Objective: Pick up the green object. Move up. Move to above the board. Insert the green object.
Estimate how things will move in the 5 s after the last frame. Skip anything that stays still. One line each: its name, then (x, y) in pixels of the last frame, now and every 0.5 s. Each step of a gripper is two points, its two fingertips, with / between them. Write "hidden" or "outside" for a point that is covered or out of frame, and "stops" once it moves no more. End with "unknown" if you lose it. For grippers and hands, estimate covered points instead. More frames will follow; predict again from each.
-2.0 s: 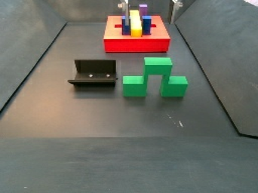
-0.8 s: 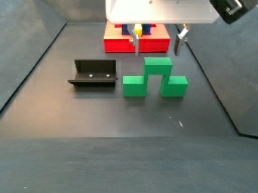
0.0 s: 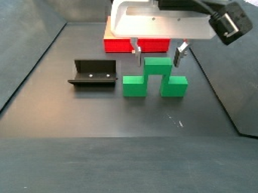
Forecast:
green arch-shaped block: (155, 78) (155, 78) (153, 78) (152, 78) (153, 75) (155, 57) (157, 38) (159, 15) hidden hidden hidden
gripper: (139, 64)/(173, 65) (137, 71)/(170, 72) (146, 74)/(160, 75) (144, 74)/(159, 75) (145, 75)/(160, 75) (143, 74)/(158, 75) (144, 51)/(161, 52) outside outside outside outside

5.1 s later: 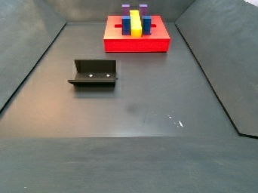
green arch-shaped block: hidden (126, 0) (129, 3) (132, 6) (135, 7) (136, 11) (135, 14) stops
gripper: outside outside outside (126, 0)/(136, 0) (129, 1)/(139, 1) (130, 4)/(140, 4) (129, 9)/(138, 9) stops

